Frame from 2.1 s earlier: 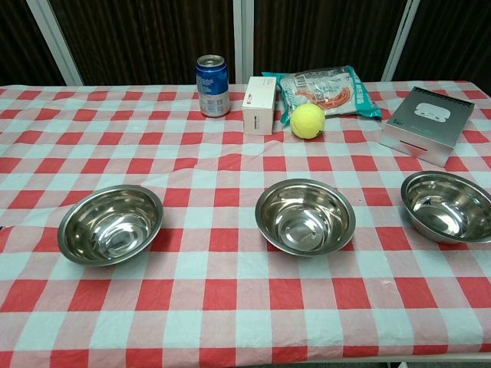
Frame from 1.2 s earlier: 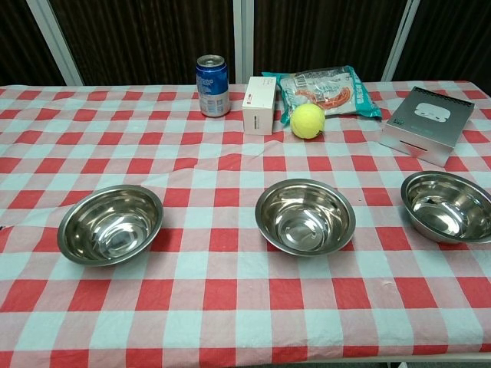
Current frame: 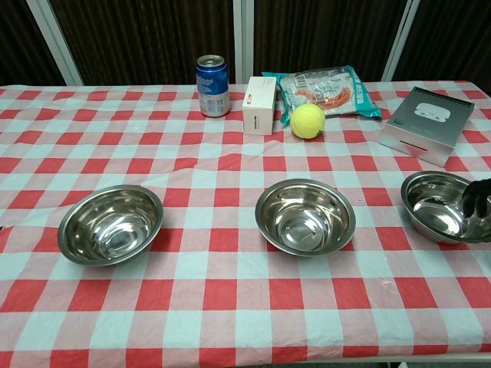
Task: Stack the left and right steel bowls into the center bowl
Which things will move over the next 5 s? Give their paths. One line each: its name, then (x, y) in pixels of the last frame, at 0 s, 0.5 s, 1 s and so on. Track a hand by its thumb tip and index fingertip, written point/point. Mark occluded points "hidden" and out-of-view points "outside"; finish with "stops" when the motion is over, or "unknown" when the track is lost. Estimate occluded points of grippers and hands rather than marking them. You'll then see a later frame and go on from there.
steel bowl: (452, 208) (451, 207) (447, 203) (449, 201) (434, 184) (377, 166) (314, 192) (305, 218) stops
right robot hand: (489, 245)/(467, 216) (470, 245)/(450, 221) (460, 241)/(453, 229) (456, 237)/(453, 228) (441, 220)/(438, 211) (386, 207)/(381, 196) (338, 232)/(323, 213) (384, 222)/(340, 160) (478, 134)/(458, 28) outside outside

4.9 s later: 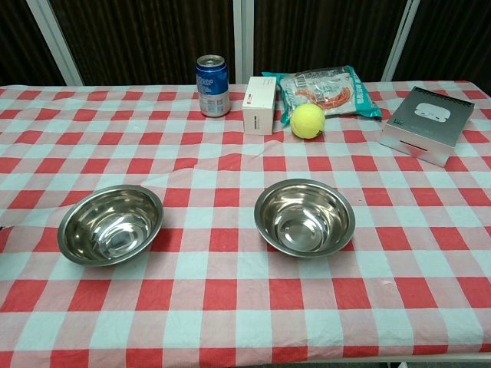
steel bowl: (110, 225) (110, 225) (110, 225) (110, 225) (110, 225) (110, 225) (123, 224) (116, 212) (166, 187) (219, 172) (219, 190)
left robot hand: outside (0, 274)/(70, 202) (29, 289)/(93, 229) (50, 279)/(96, 240) (70, 275)/(98, 251) (92, 269)/(101, 258) (97, 266)/(97, 258) (91, 261)/(92, 251) (137, 238)/(139, 226) (190, 225)/(189, 215) (189, 238)/(189, 228)

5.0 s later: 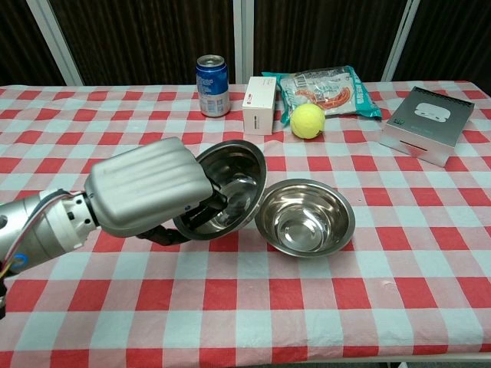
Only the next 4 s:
steel bowl: (219, 190) (236, 177) (252, 186) (278, 184) (295, 184) (300, 212) (304, 218) stops
left robot hand: (189, 238)/(189, 228) (206, 225)/(204, 215) (221, 230)/(220, 221) (244, 228)/(244, 218) (262, 228)/(262, 218) (258, 236)/(294, 216) (208, 187)/(257, 151) outside outside

